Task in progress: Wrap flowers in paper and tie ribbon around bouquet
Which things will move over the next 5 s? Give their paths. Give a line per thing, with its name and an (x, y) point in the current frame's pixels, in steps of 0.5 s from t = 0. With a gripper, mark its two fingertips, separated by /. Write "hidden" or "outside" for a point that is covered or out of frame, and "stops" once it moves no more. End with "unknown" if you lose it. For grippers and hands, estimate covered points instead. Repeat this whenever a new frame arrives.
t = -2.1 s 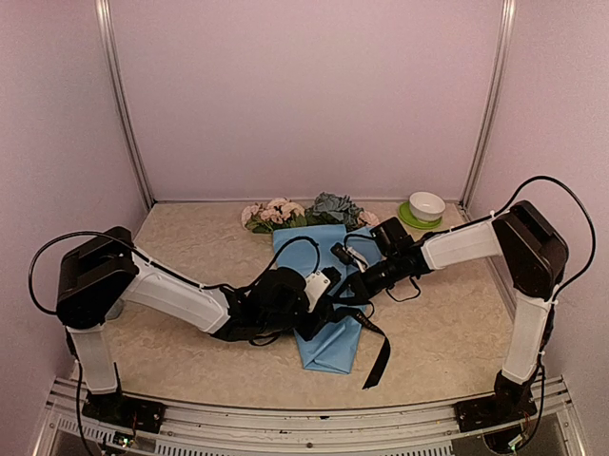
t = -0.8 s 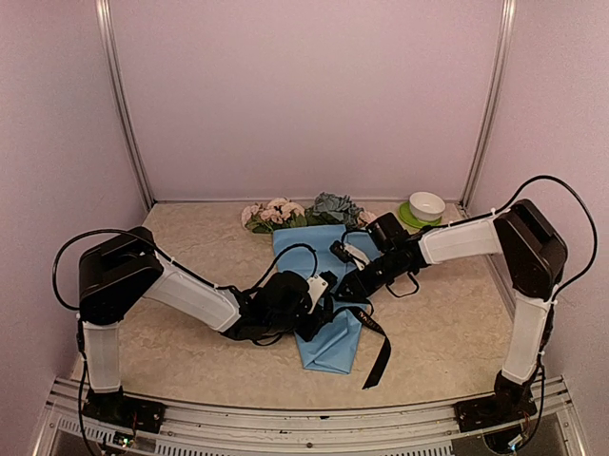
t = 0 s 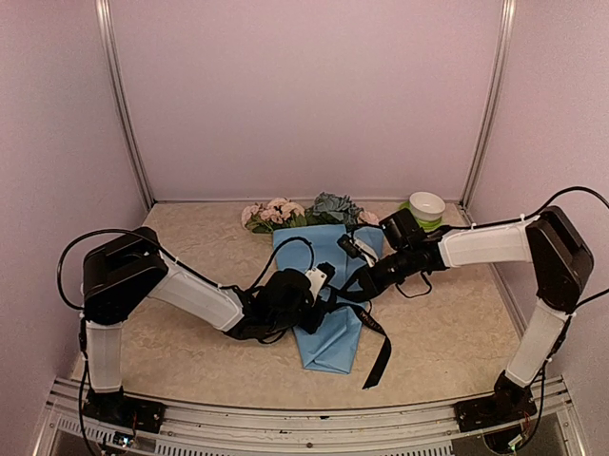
robot's right gripper: (341, 295)/(341, 295) (341, 318)/(344, 316) (355, 291)/(363, 287) (343, 300)/(351, 296) (344, 306)/(348, 303) (346, 304)/(346, 304) (344, 289)/(344, 289) (349, 269)/(350, 268) (349, 299)/(354, 296) (365, 297)/(375, 293) (368, 294)/(368, 294)

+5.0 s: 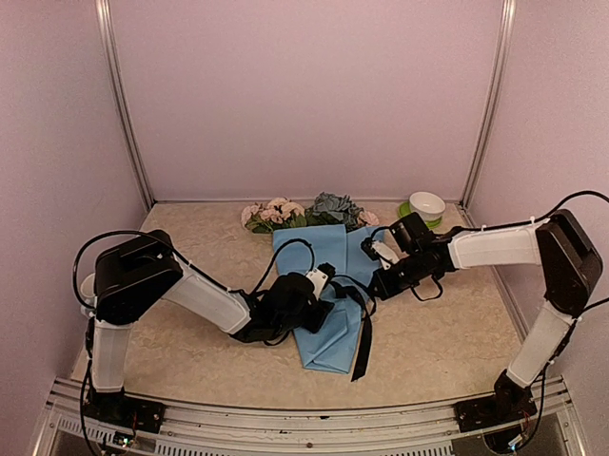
black ribbon: (343, 313) (341, 317) (341, 317) (341, 317) (341, 317) (342, 307) (344, 298) (348, 296) (340, 303) (334, 301) (338, 298)
robot's left gripper: (318, 297)/(332, 306) (321, 294)/(335, 303) (321, 294)/(335, 303) (321, 294)/(335, 303) (321, 294)/(335, 303) (321, 294)/(335, 303) (321, 295)/(335, 303) (319, 295)/(337, 307) (324, 278)/(343, 294) (287, 292)/(306, 305) (268, 325)/(281, 335)
robot's right gripper: (369, 292)/(369, 292) (351, 325)/(351, 324) (349, 317)/(360, 308) (354, 297)/(363, 293) (351, 309)/(352, 309) (354, 283)/(355, 283) (381, 256)/(382, 256) (384, 274)/(384, 274) (384, 287)/(384, 287) stops

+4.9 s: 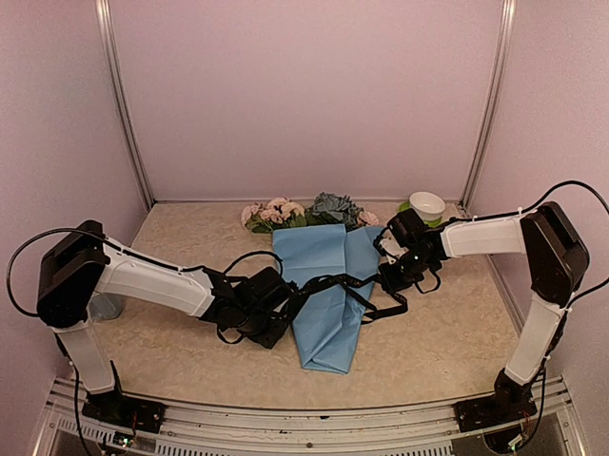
flower bouquet in blue paper: (322, 270) (322, 270) (323, 263) (324, 257) (326, 252) stops
black ribbon: (338, 298) (343, 295) (339, 293) (336, 292) (333, 292) (335, 292) (337, 293) (337, 294) (337, 293) (337, 287) (356, 286)
robot's left gripper: (266, 324)/(282, 336) (260, 322)/(260, 322) (221, 300)/(222, 300) (182, 280)/(182, 280) (169, 288)/(169, 288) (168, 287)/(168, 287) (165, 286)/(166, 286) (166, 286)/(166, 286) (168, 272)/(168, 272) (245, 214)/(245, 214) (327, 208)/(327, 208)
robot's right gripper: (384, 287)/(384, 287) (389, 276)/(389, 276) (418, 279)/(418, 279) (441, 282)/(441, 282) (467, 287)/(467, 287) (480, 290)/(480, 290) (483, 296)/(483, 297) (487, 296)/(487, 297) (480, 283)/(480, 283) (425, 256)/(426, 256) (379, 266)/(405, 261)

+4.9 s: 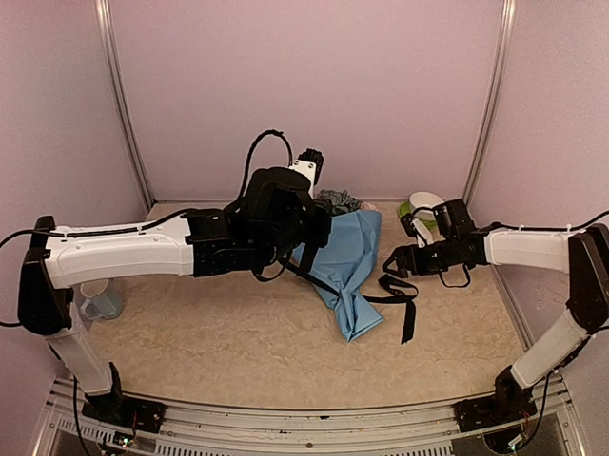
black ribbon: (357, 288) (346, 275) (341, 274) (334, 271) (335, 277) (343, 288) (351, 300) (352, 306) stops
robot's left gripper: (322, 205)/(322, 205) (314, 180)/(315, 180) (306, 181)/(306, 181) (302, 180)/(302, 180) (256, 251)/(273, 255) (293, 295)/(315, 310) (335, 273)/(363, 290) (337, 263)/(354, 271) (342, 269)/(342, 270) (336, 272)/(336, 272) (338, 273)/(338, 273)
robot's right gripper: (383, 268)/(405, 266) (329, 275)/(338, 252) (312, 281)/(319, 257) (302, 280)/(308, 268) (333, 245)/(333, 245) (339, 252)/(339, 252) (345, 249)/(345, 249) (343, 248)/(344, 248) (342, 252)/(352, 253) (407, 280)/(429, 283) (401, 312)/(411, 312)

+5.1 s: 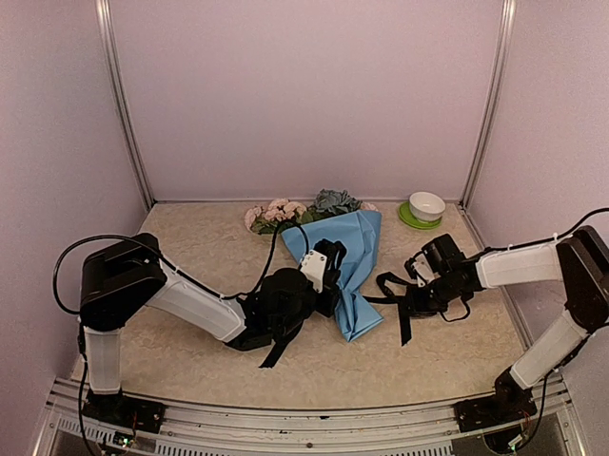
black ribbon: (348, 308) (349, 292) (302, 281) (299, 301) (302, 308) (303, 308) (305, 309) stops
robot's left gripper: (338, 273)/(338, 273) (340, 274)/(340, 274) (346, 285)/(347, 285) (346, 284)/(346, 284) (344, 282)/(344, 282) (344, 282)/(344, 282) (344, 282)/(344, 282) (334, 281)/(358, 299) (243, 259)/(275, 260) (229, 301)/(251, 301) (264, 303)/(264, 303)
robot's right gripper: (401, 312)/(406, 312) (388, 225)/(388, 225) (237, 178)/(238, 178) (200, 232)/(232, 214) (363, 184)/(387, 184) (339, 264)/(356, 261) (334, 261)/(351, 258) (340, 267)/(340, 266) (342, 260)/(342, 260) stops

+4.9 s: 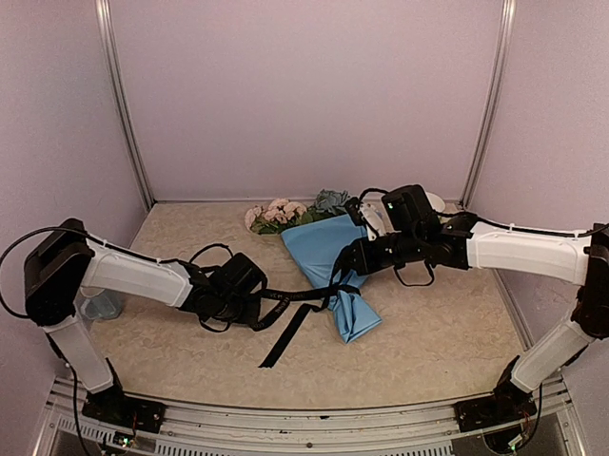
black ribbon: (304, 307) (318, 299) (320, 286) (338, 292) (356, 306) (362, 319) (359, 318) (356, 318) (352, 318) (348, 318) (346, 318)
robot's left gripper: (250, 310)/(250, 310) (341, 260)/(342, 260) (323, 192)/(323, 192) (371, 216)/(371, 216) (429, 304)/(429, 305) (431, 295)/(442, 318) (361, 237)/(383, 262) (327, 266)/(356, 285) (345, 262)/(351, 265) (329, 272)/(329, 272) (329, 271)/(329, 271)
robot's right gripper: (340, 260)/(341, 260) (340, 246)/(340, 245) (351, 251)/(351, 251) (362, 242)/(362, 242) (369, 239)/(369, 239) (367, 249)/(367, 249) (361, 257)/(361, 257) (348, 255)/(348, 255) (342, 258)/(342, 258) (347, 246)/(358, 244) (352, 260)/(359, 257)

